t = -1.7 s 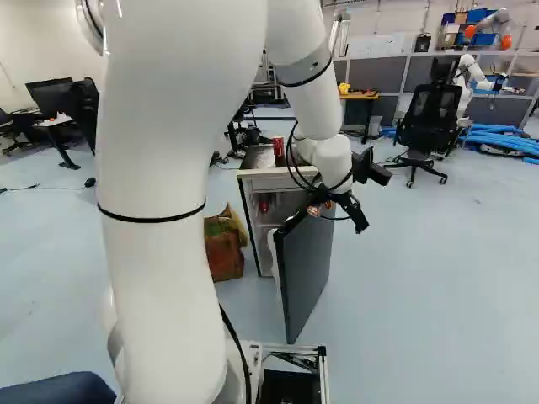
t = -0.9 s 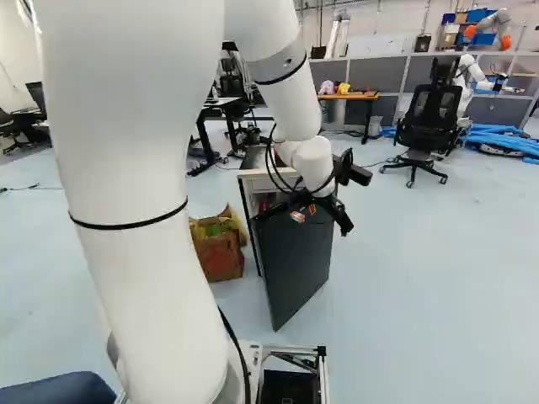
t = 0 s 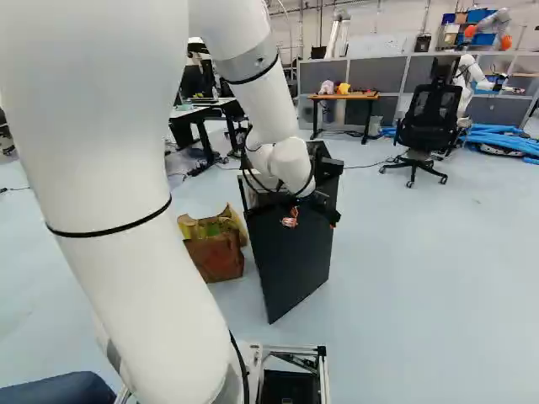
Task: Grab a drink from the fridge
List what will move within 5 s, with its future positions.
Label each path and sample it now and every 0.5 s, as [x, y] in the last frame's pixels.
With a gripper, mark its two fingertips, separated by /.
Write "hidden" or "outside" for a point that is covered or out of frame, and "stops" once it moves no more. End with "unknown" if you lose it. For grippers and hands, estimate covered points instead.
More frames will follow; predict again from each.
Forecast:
black mini fridge door: [293, 245] [292, 243] [291, 241] [291, 240] [290, 238] [290, 236] [289, 234] [289, 232] [288, 230] stops
black two-finger gripper: [249, 211]/[334, 224] [248, 208]/[326, 218] [246, 205]/[320, 213] [245, 202]/[314, 209] [244, 200]/[310, 206] [243, 197]/[306, 202] [243, 195]/[304, 199] [243, 193]/[302, 198] [243, 191]/[300, 196] stops

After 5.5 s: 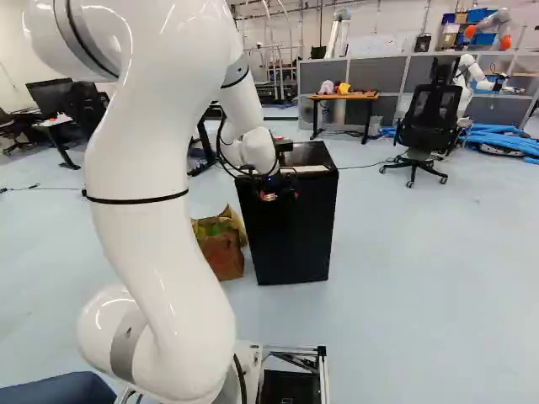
black two-finger gripper: [243, 189]/[297, 194] [243, 186]/[296, 192] [243, 186]/[296, 192] [243, 188]/[296, 194] [243, 188]/[296, 194] [243, 186]/[296, 192] [243, 187]/[294, 195] [245, 181]/[293, 187] [248, 169]/[292, 172] [251, 158]/[292, 159] [253, 148]/[292, 147]

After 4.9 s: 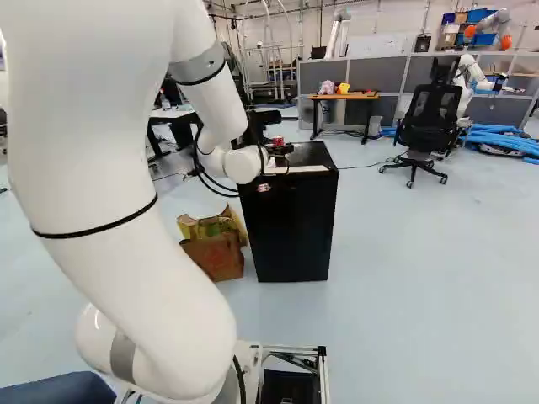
black two-finger gripper: [253, 149]/[292, 148] [254, 146]/[293, 145] [257, 143]/[294, 142] [260, 141]/[295, 140] [263, 142]/[297, 140] [265, 142]/[298, 141] [266, 143]/[299, 142] stops

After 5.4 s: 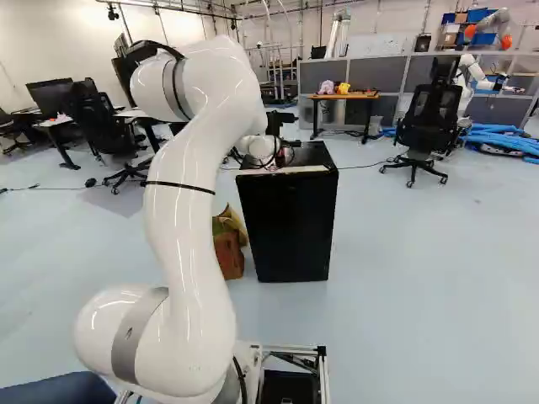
red soda can: [279, 146] [282, 147] [283, 146] [284, 140] [282, 138] [281, 137] [279, 137] [274, 141] [269, 147] [260, 160] [251, 174]
black two-finger gripper: [269, 145]/[301, 144] [275, 144]/[293, 143] [276, 142]/[292, 141] [277, 136]/[292, 135] [276, 134]/[291, 133] [274, 132]/[290, 132] [272, 133]/[288, 132] [267, 137]/[284, 136] [261, 142]/[279, 142] [251, 155]/[271, 156] [242, 170]/[264, 171]

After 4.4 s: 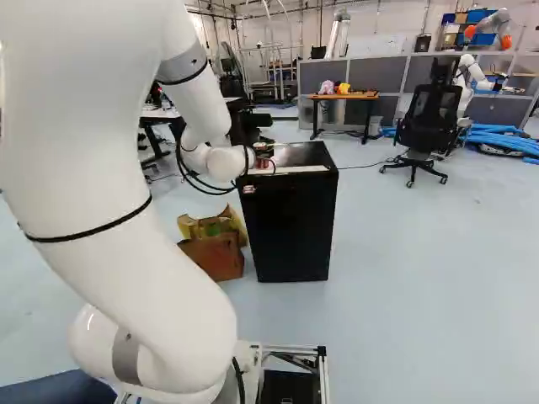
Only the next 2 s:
red soda can: [262, 157] [253, 172] [246, 185] [244, 194] [243, 198]
black two-finger gripper: [253, 152]/[273, 152] [243, 167]/[265, 168] [236, 181]/[259, 181] [233, 190]/[256, 190] [232, 194]/[255, 194]

